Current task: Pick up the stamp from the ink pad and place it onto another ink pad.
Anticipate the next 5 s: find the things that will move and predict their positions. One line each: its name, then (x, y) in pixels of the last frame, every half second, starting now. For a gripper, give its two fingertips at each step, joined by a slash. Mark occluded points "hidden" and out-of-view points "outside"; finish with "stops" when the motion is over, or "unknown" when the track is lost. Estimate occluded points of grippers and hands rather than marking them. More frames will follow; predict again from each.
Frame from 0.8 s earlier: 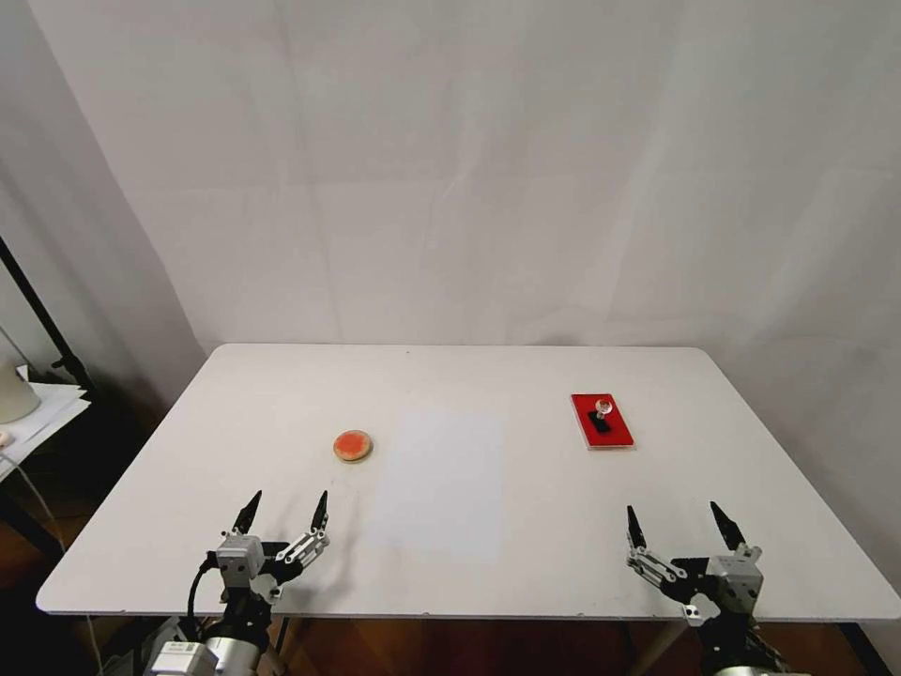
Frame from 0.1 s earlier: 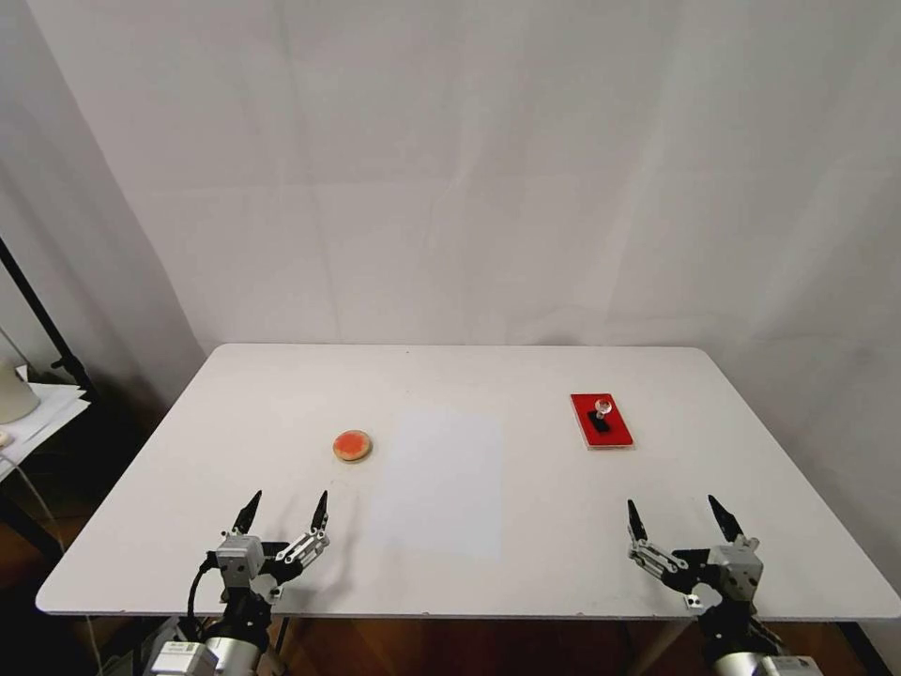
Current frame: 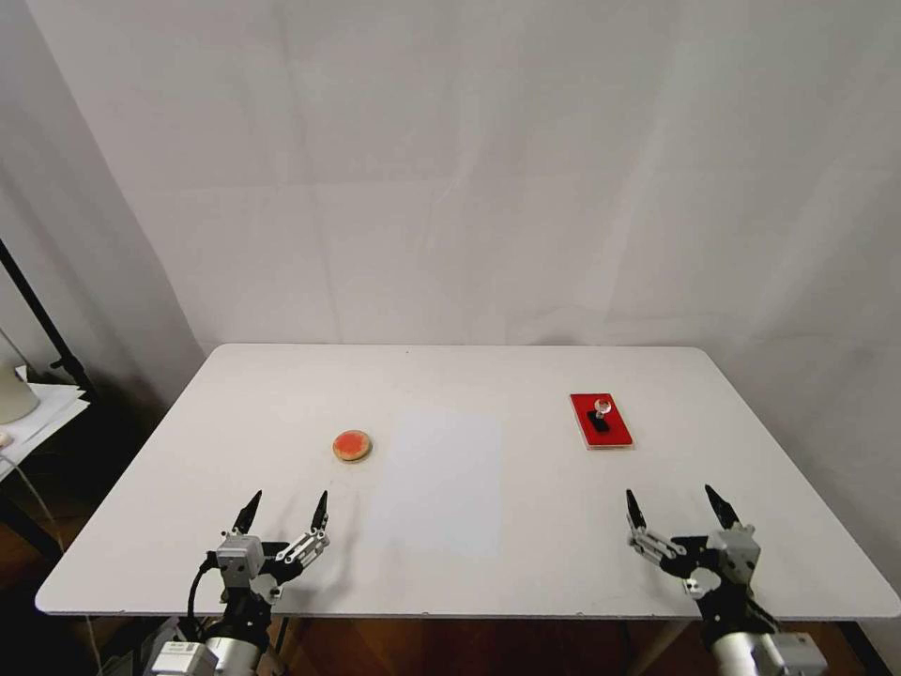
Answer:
black stamp with clear handle: (600, 417) (600, 417) (600, 417) (600, 417) (600, 417) (586, 392) (453, 430) (436, 416) (382, 413) (347, 422) (345, 430)
robot's right gripper: (709, 485)/(633, 488) (658, 420)/(603, 415) (633, 412)/(581, 408) (616, 405)/(584, 403) (601, 407)/(595, 407) (584, 380)/(579, 380) (454, 419)/(449, 422) (449, 433)/(445, 435) (365, 398)/(361, 401) (339, 415)/(335, 418) (342, 420)/(337, 423)

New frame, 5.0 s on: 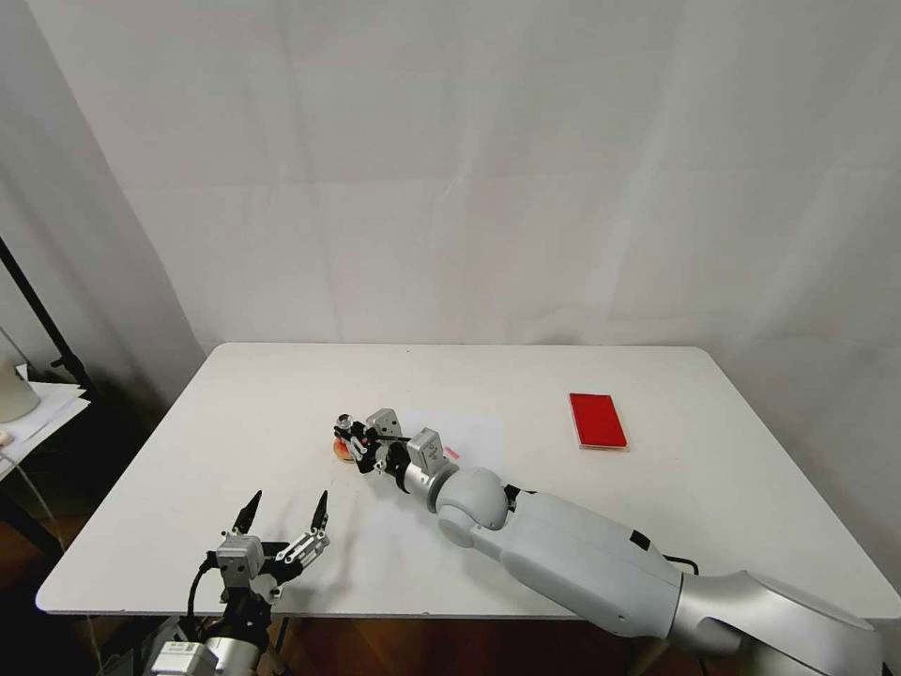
robot's right gripper: (342, 420)/(337, 423) (346, 422)/(341, 425) (348, 425)/(343, 428) (358, 416)/(330, 435) (362, 415)/(313, 449) (363, 421)/(314, 455) (382, 422)/(334, 455) (463, 409)/(416, 440) (632, 382)/(569, 400) (726, 480)/(649, 478) (712, 502)/(638, 501)

